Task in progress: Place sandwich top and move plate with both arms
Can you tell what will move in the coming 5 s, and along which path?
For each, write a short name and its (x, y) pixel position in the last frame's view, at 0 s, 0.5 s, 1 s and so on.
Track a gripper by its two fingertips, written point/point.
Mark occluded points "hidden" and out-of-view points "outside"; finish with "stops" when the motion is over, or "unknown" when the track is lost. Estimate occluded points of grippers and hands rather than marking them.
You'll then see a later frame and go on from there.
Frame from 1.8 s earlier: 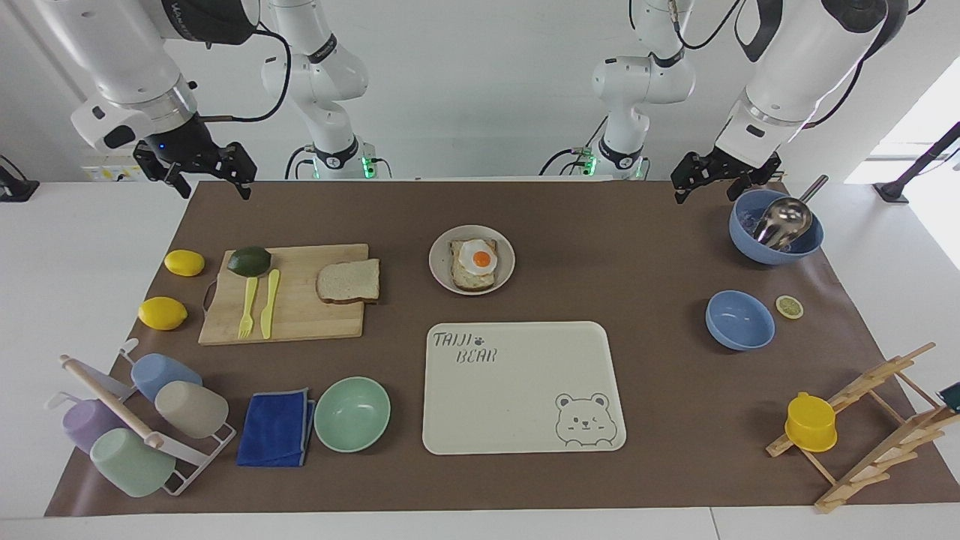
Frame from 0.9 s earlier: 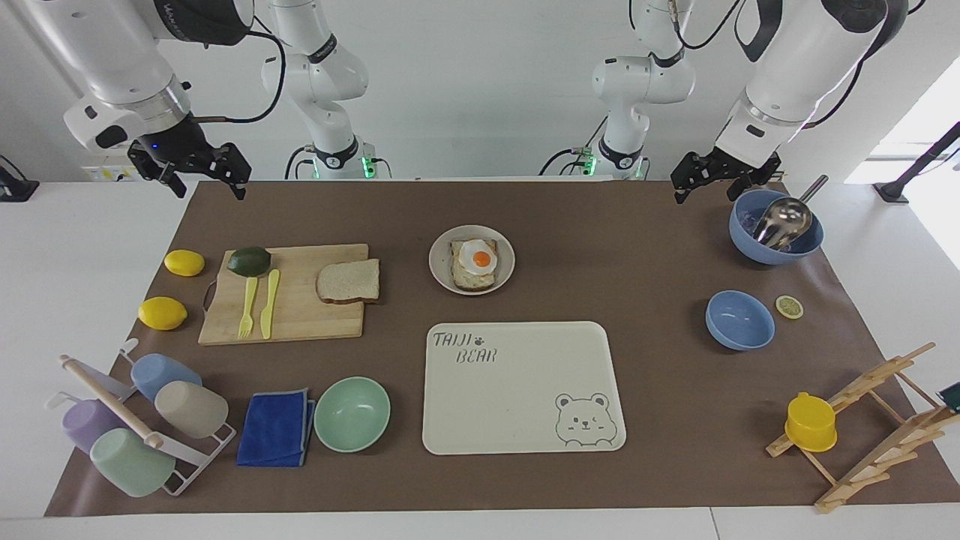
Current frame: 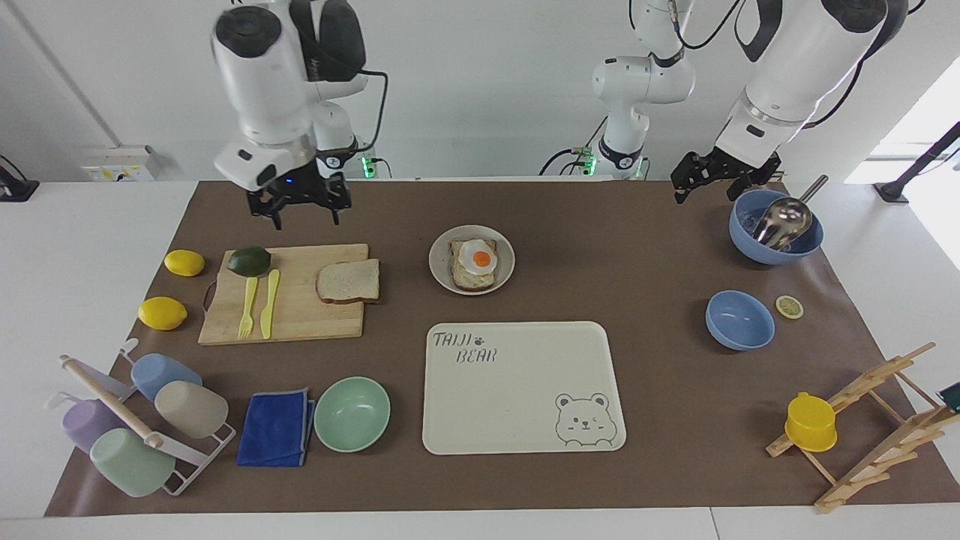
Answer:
plain bread slice: (348, 280) (348, 280) (348, 280) (347, 280) (345, 281) (379, 275) (442, 255) (463, 252) (473, 253) stops
robot's left gripper: (682, 200)/(730, 196) (682, 200)/(730, 196) (682, 200)/(730, 196) (682, 200)/(730, 196) (682, 200)/(730, 196) (682, 200)/(730, 196) (682, 199)/(730, 196) (685, 199)/(733, 195) (692, 200)/(739, 195) (692, 200)/(739, 195) (639, 217)/(681, 212)
robot's right gripper: (281, 226)/(334, 221) (357, 283)/(399, 282) (355, 287)/(393, 289) (348, 284)/(384, 284) (359, 283)/(372, 283) (391, 270)/(395, 270) (457, 245)/(460, 245) (488, 241)/(490, 241) (491, 248)/(497, 247) (461, 252)/(498, 251) (338, 238)/(387, 238)

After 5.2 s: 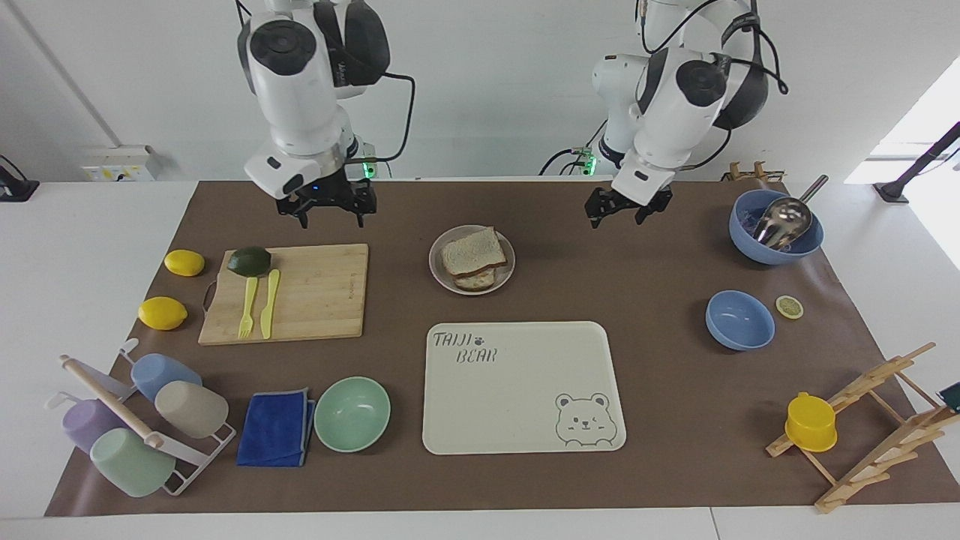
plain bread slice: (473, 252) (473, 252) (473, 252) (473, 252) (473, 252) (473, 252) (478, 256) (499, 267) (522, 348) (535, 381) (532, 381)
round beige plate: (471, 260) (471, 260) (471, 260) (471, 260) (471, 260) (473, 260) (478, 263) (499, 273) (523, 351) (537, 385) (534, 384)
toast with fried egg: (474, 264) (474, 264) (474, 264) (474, 264) (474, 264) (475, 264) (480, 268) (502, 280) (526, 360) (540, 392) (536, 392)
robot's left gripper: (596, 225)/(636, 221) (523, 239)/(558, 239) (505, 246)/(537, 246) (503, 248)/(528, 246) (501, 251)/(521, 250) (506, 252)/(513, 251) (509, 253)/(510, 253) (541, 262)/(542, 262) (568, 334)/(569, 334) (582, 370)/(583, 370) (578, 370)/(579, 370)
robot's right gripper: (306, 224)/(358, 223) (238, 205)/(291, 204) (229, 208)/(283, 209) (216, 205)/(270, 204) (197, 207)/(252, 207) (185, 207)/(240, 210) stops

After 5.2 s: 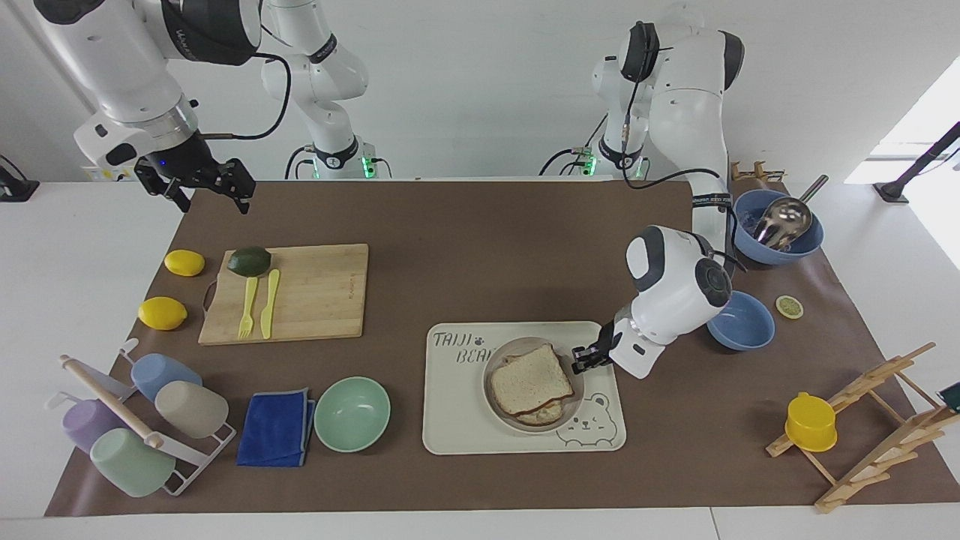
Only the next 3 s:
robot's left gripper: (578, 370)/(579, 370) (572, 371)/(594, 368) (634, 346)/(673, 342) (708, 260)/(753, 254) (704, 212)/(750, 206) (687, 200)/(732, 194) (685, 200)/(730, 195)

